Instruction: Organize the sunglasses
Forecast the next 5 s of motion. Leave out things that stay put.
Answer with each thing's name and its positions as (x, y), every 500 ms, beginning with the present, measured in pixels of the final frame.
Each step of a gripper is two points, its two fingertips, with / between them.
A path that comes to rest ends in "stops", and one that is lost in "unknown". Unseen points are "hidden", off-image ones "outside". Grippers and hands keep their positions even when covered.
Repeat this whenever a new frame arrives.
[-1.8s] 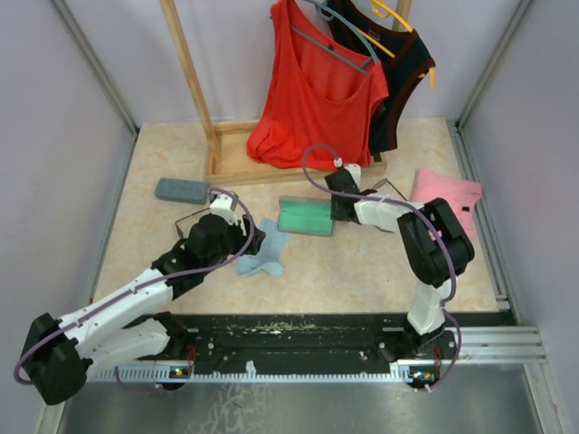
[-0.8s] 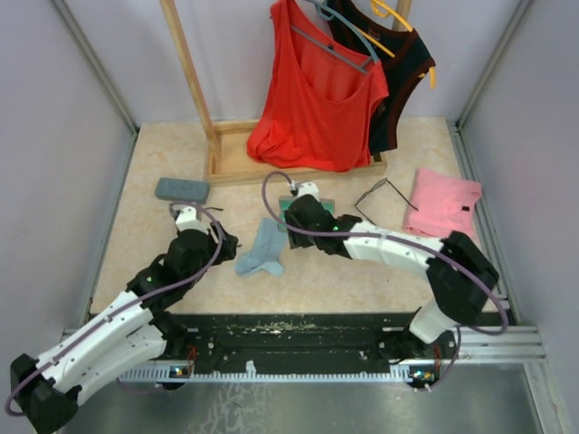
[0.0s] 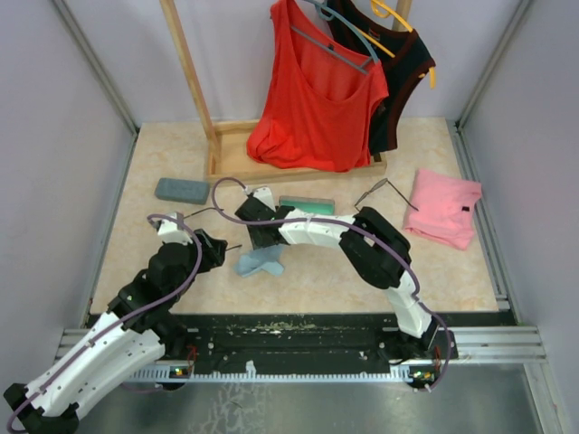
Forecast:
light blue cleaning cloth: (269, 241) (268, 241) (278, 234) (305, 243) (328, 258) (328, 258) (328, 264) (320, 276) (309, 277) stops
crumpled light blue cloth: (260, 265) (260, 265) (260, 265) (260, 265) (260, 265) (261, 257) (258, 244) (254, 237) stops
robot's left gripper: (206, 246)/(225, 242) (207, 247)/(226, 242) (207, 246)/(226, 242) (238, 253)/(251, 253) (261, 289)/(261, 289) (257, 270)/(266, 270) (253, 241)/(267, 241) (247, 234)/(264, 234) (245, 243)/(262, 243) (270, 270)/(286, 273) (286, 292)/(302, 297)
robot's right gripper: (260, 243)/(274, 238) (263, 240)/(266, 240) (262, 235)/(262, 234) (306, 235)/(306, 235) (326, 249)/(326, 249) (325, 248)/(325, 248) (324, 249)/(325, 249) (317, 266)/(317, 266) (308, 261)/(320, 264) (333, 250)/(345, 251) (326, 252)/(337, 252)

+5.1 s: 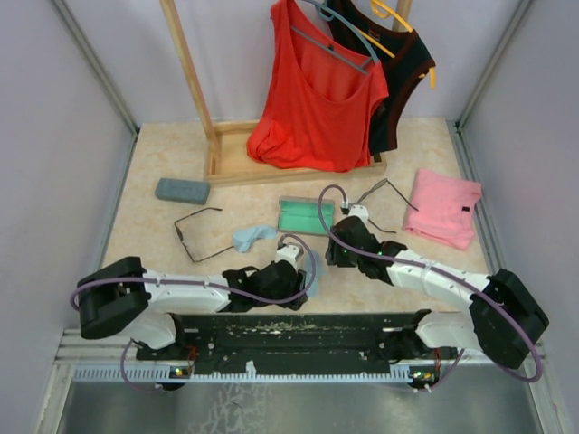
light blue cleaning cloth: (310, 273) (310, 271) (298, 271) (294, 270) (292, 269) (291, 269) (291, 269) (298, 272) (309, 278) stops
robot's left gripper: (291, 292)/(306, 298) (300, 288)/(306, 290) (280, 286)/(281, 286) (264, 274)/(266, 275) (260, 264)/(269, 267) (259, 274)/(271, 276) (261, 277)/(273, 279) (264, 276)/(277, 279) (260, 268)/(275, 270) (275, 270)/(288, 273) (281, 270)/(294, 272)
robot's right gripper: (327, 254)/(338, 254) (329, 254)/(340, 254) (331, 256)/(342, 256) (324, 258)/(334, 258) (311, 263)/(322, 262) (305, 264)/(316, 262) (301, 264)/(310, 262) (313, 272)/(313, 272) (334, 289)/(336, 288) (335, 274)/(344, 273) (338, 272)/(348, 271)

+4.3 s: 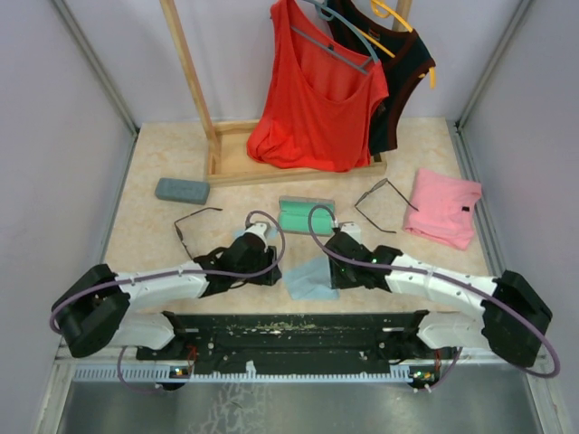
robot's left gripper: (267, 272)/(280, 274) (281, 270)/(294, 273) (277, 271)/(289, 273) (281, 274)/(289, 276) (286, 275)/(286, 275) (281, 266)/(281, 266) (286, 256)/(286, 256) (283, 264)/(283, 264) stops
robot's right gripper: (333, 281)/(342, 280) (336, 269)/(345, 268) (338, 271)/(347, 271) (339, 273)/(348, 273) (339, 272)/(348, 272) (333, 265)/(342, 264) (319, 252)/(330, 248) (308, 246)/(319, 241) (308, 250)/(317, 245) (309, 252)/(318, 248) (310, 255)/(319, 250)

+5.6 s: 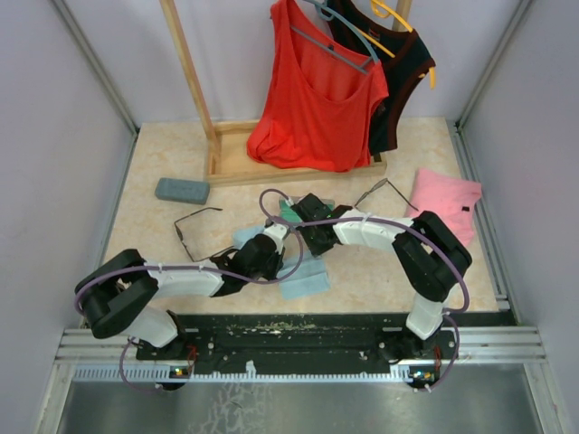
light blue cleaning cloth: (303, 275) (303, 274) (304, 269) (304, 267) (304, 273) (301, 287) (302, 282) (303, 278) (305, 275) (305, 279) (305, 281)
robot's left gripper: (282, 264)/(282, 264) (284, 259)/(284, 259) (288, 250)/(288, 250) (287, 248)/(287, 248) (290, 259)/(290, 259) (285, 274)/(285, 274) (284, 265)/(284, 265) (289, 251)/(289, 251) (287, 260)/(287, 260) (286, 266)/(286, 266) (285, 269)/(285, 269)
robot's right gripper: (316, 253)/(316, 253) (315, 258)/(315, 258) (317, 250)/(318, 250) (324, 251)/(324, 251) (321, 264)/(321, 264) (314, 278)/(314, 278) (327, 270)/(327, 270) (327, 253)/(327, 253) (329, 262)/(329, 262) (328, 270)/(328, 270) (326, 273)/(327, 273)

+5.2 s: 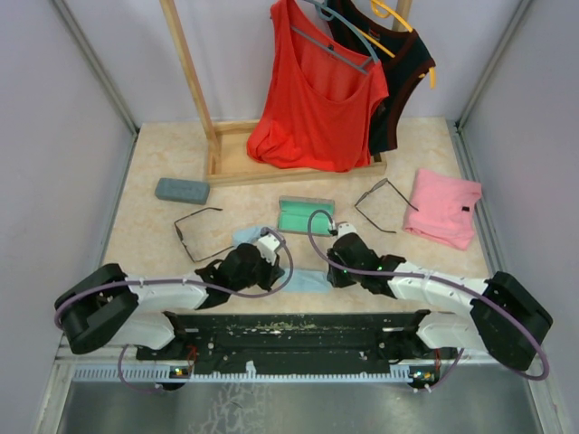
robot's left gripper: (284, 272)/(284, 272) (281, 281)/(283, 283) (274, 270)/(281, 273) (278, 269)/(285, 272) (283, 275)/(283, 275) (288, 277)/(288, 277) (284, 289)/(284, 289) stops
robot's right gripper: (328, 277)/(331, 276) (328, 275)/(333, 274) (324, 273)/(330, 272) (321, 271)/(328, 270) (319, 272)/(324, 271) (321, 266)/(328, 265) (320, 265)/(326, 264) (312, 268)/(316, 267) (297, 273)/(299, 273) (293, 275)/(295, 275) (296, 282)/(298, 282)

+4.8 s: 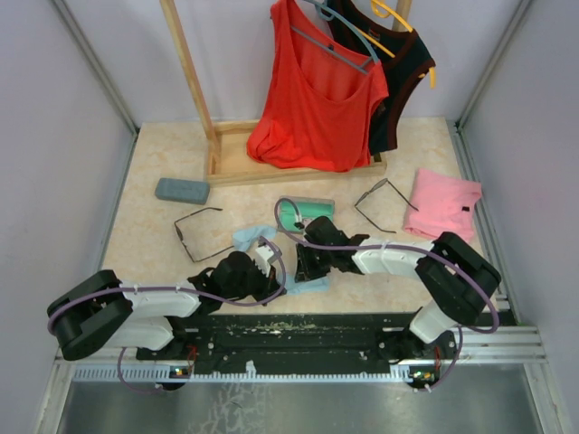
robot's left gripper: (286, 291)/(286, 291) (286, 291)/(286, 291) (285, 291)/(285, 291) (281, 282)/(287, 288) (274, 268)/(285, 273) (274, 268)/(285, 272) (276, 272)/(285, 276) stops
robot's right gripper: (295, 280)/(297, 279) (297, 286)/(299, 285) (302, 292)/(303, 292) (311, 278)/(316, 276) (325, 275)/(335, 275) (323, 279)/(331, 279) (321, 278)/(327, 278) (325, 277)/(325, 277) (322, 272)/(326, 272) (322, 274)/(326, 274) (324, 277)/(328, 277)

